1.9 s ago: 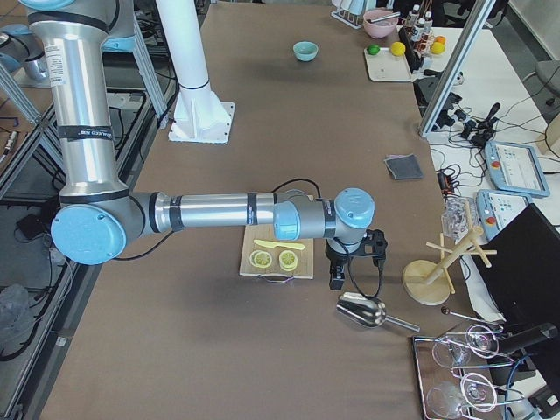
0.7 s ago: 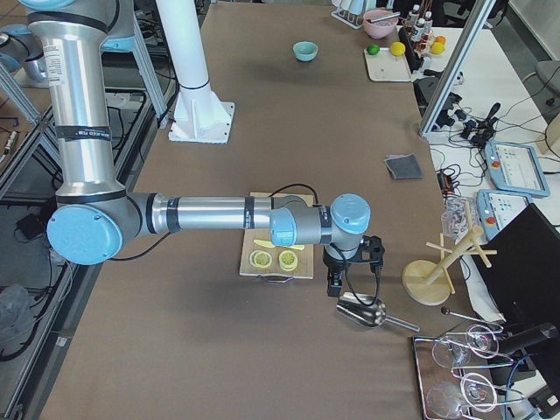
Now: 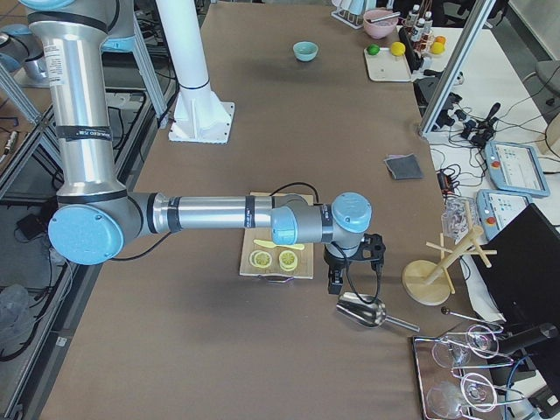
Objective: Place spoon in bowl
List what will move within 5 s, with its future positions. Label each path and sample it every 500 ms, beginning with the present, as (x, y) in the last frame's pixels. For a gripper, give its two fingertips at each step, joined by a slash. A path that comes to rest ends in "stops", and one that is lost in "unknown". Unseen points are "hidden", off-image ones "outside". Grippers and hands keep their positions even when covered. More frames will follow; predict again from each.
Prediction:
light teal bowl: (305, 51) (305, 51) (305, 51) (305, 51) (305, 51) (305, 51) (305, 51) (310, 52) (320, 56) (330, 59) (325, 78)
robot's left gripper: outside outside (317, 3)/(315, 8) (314, 26)/(313, 31) (311, 37)/(309, 42) (308, 42)/(305, 47) (305, 45)/(303, 49) (303, 49)/(303, 49) (306, 50)/(306, 50) (326, 56)/(326, 57) (325, 77)/(325, 78)
robot's right gripper: (332, 259)/(332, 288) (336, 254)/(336, 283) (340, 246)/(341, 275) (342, 245)/(345, 274) (340, 245)/(343, 274) (340, 244)/(343, 274) (341, 242)/(344, 272) (342, 241)/(345, 271) stops

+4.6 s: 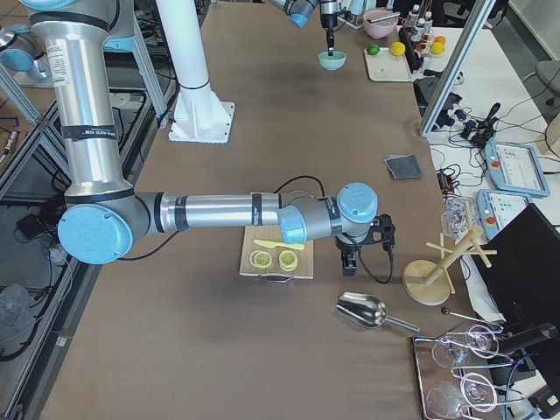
light teal bowl: (332, 60) (324, 81) (316, 102) (311, 113) (309, 116) stops
robot's left gripper: (327, 59)/(327, 59) (323, 81)/(323, 81) (311, 100)/(311, 100) (307, 108)/(307, 108) (305, 107)/(306, 110) (314, 90)/(314, 99) (329, 70)/(329, 79) (334, 64)/(333, 73) stops
robot's right gripper: (343, 240)/(346, 269) (343, 237)/(345, 266) (345, 232)/(347, 260) (345, 229)/(347, 257) (346, 227)/(349, 255) (352, 208)/(354, 235) (336, 187)/(336, 210) (311, 193)/(311, 215) (294, 198)/(294, 219) (291, 202)/(291, 222) (292, 206)/(291, 219)

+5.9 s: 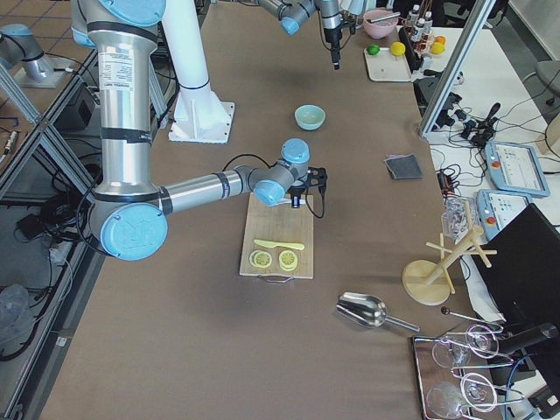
white spoon: (283, 201) (300, 168) (317, 135) (316, 121) (317, 111) (320, 110) (325, 112) (320, 110) (317, 113) (315, 118) hidden
robot's left gripper: (336, 63)/(334, 71) (337, 61)/(335, 70) (339, 58)/(338, 67) (338, 57)/(338, 66) (339, 54)/(339, 63) (340, 44)/(340, 52) (341, 43)/(341, 50) (342, 41)/(342, 49) (343, 40)/(343, 48) (345, 39)/(345, 47) (347, 35)/(348, 43)
robot's right gripper: (296, 200)/(296, 204) (316, 171)/(316, 175) (330, 140)/(329, 143) (332, 119)/(330, 122) (325, 115)/(323, 118) (330, 113)/(328, 116) (335, 115)/(333, 117) (331, 112)/(329, 115) (329, 105)/(323, 116) (333, 98)/(327, 114) (343, 115)/(341, 131)

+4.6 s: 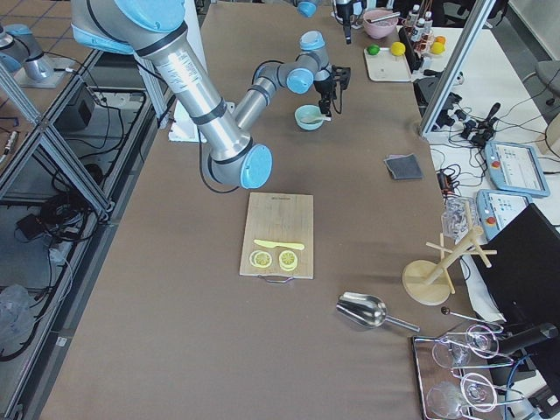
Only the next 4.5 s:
robot's left gripper: (345, 39)/(345, 47) (347, 35)/(348, 43) (348, 31)/(349, 40) (346, 6)/(344, 16) outside outside stops
robot's right gripper: (334, 100)/(329, 116) (344, 118)/(343, 135) (352, 146)/(350, 163) (352, 185)/(359, 202) (331, 223)/(336, 245) (305, 260)/(307, 288) (308, 268)/(309, 299) (305, 254)/(304, 284) stops

